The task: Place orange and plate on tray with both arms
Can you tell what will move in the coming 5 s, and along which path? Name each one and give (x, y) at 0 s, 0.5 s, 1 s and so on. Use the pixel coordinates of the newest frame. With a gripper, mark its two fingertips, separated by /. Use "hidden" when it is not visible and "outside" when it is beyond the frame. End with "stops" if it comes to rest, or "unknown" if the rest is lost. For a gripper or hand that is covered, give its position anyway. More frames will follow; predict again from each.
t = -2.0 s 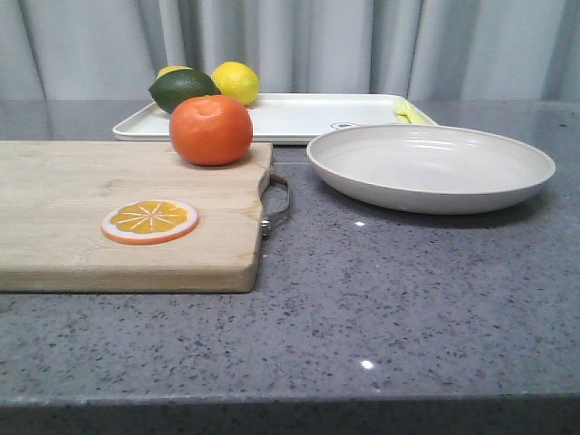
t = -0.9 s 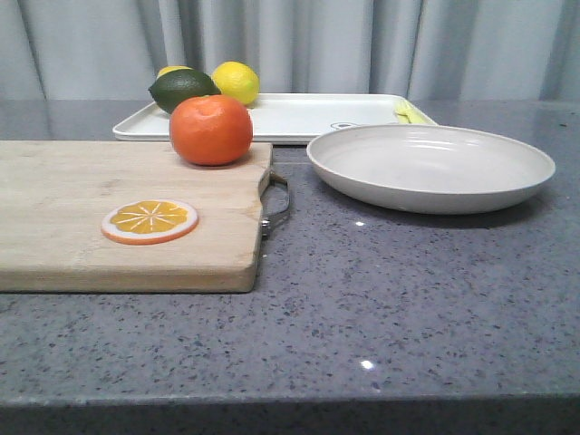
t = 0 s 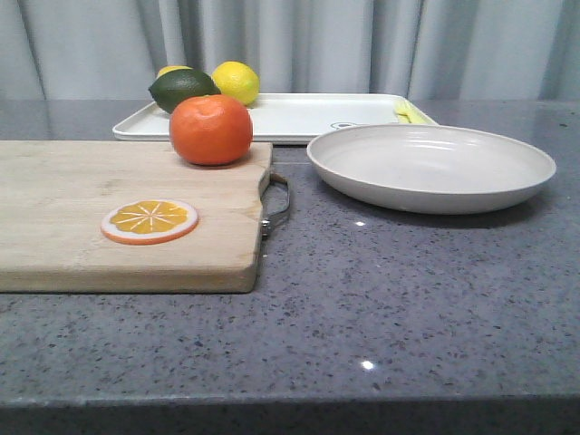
whole orange: (211, 130) (211, 130) (211, 130) (211, 130) (211, 130) (211, 130) (211, 130) (211, 130) (212, 130) (215, 120) (270, 68)
robot's left gripper: outside outside outside outside outside (209, 54)/(261, 55) (207, 91)/(258, 95) (209, 117)/(256, 124) (214, 136)/(254, 143) (216, 136)/(254, 143) (262, 61)/(302, 64)

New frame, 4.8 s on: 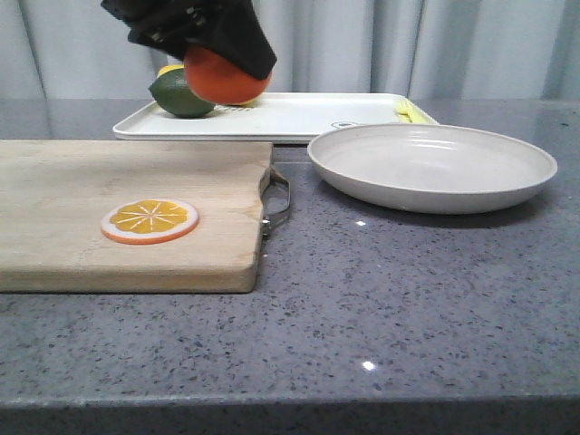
whole orange: (227, 70) (334, 65) (374, 106) (414, 147) (419, 147) stops
robot's left gripper: (228, 83)/(266, 86) (328, 61)/(375, 65) (415, 110)/(468, 116) (414, 148)/(465, 156) (414, 146)/(481, 157) (408, 31)/(484, 27) outside outside outside stops
robot's right gripper: outside outside outside outside outside outside outside outside outside (571, 75)/outside (524, 121)/outside

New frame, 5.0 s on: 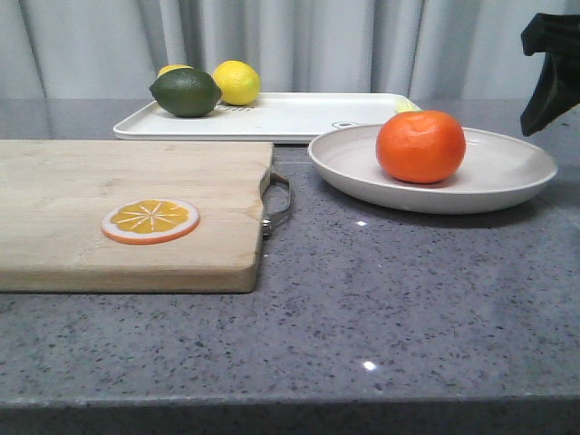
whole orange: (420, 147) (420, 147) (416, 147) (408, 128) (387, 74) (337, 52) (297, 91) (292, 102) stops
round white plate: (431, 169) (431, 169) (427, 170) (420, 150) (401, 93) (353, 62) (315, 98) (308, 110) stops
robot's right gripper: (524, 121)/outside (494, 157)/(555, 171) (498, 169)/(539, 179) (509, 161)/(516, 163) (487, 47)/(492, 48) (423, 46)/(427, 48) (374, 100)/(377, 101) (365, 111)/(368, 113) (364, 113)/(368, 115) (351, 108)/(381, 120) outside

